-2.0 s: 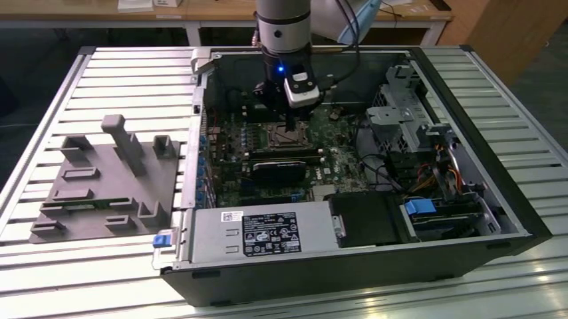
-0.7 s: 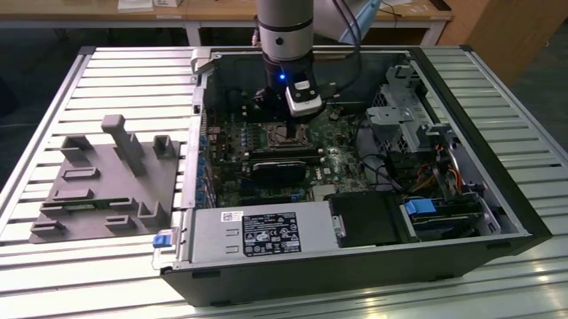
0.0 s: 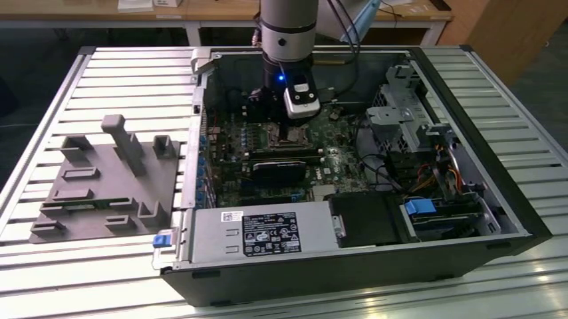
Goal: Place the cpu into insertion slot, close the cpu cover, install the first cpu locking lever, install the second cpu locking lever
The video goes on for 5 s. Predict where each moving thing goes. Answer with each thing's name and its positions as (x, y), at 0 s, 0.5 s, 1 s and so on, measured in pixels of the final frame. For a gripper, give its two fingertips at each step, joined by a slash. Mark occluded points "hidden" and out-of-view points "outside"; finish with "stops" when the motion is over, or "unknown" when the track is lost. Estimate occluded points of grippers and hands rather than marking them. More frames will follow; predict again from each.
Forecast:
metal cpu locking lever: (271, 120) (271, 120) (271, 120) (271, 122) (271, 123) (271, 125) (270, 126) (270, 128) (270, 130) stops
gripper: (284, 141)/(284, 141) (284, 141)/(284, 141) (285, 142)/(285, 142) (286, 142)/(286, 142) (284, 143)/(284, 143) (283, 144)/(283, 144) (283, 145)/(283, 145) (282, 145)/(282, 145) (280, 146)/(280, 146) (277, 146)/(277, 146) (276, 149)/(276, 149)

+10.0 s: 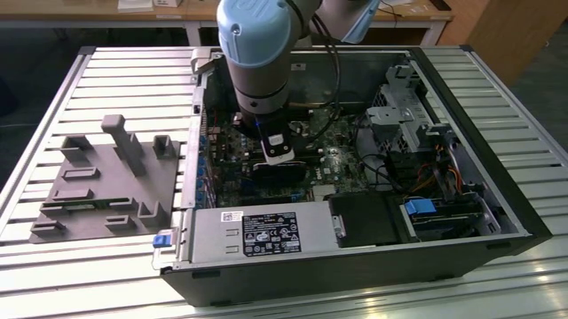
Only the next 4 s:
gripper: (270, 150)/(270, 150) (270, 147)/(270, 147) (271, 140)/(270, 140) (275, 139)/(274, 139) (284, 138)/(284, 138) (290, 139)/(290, 139) (291, 138)/(291, 138) stops

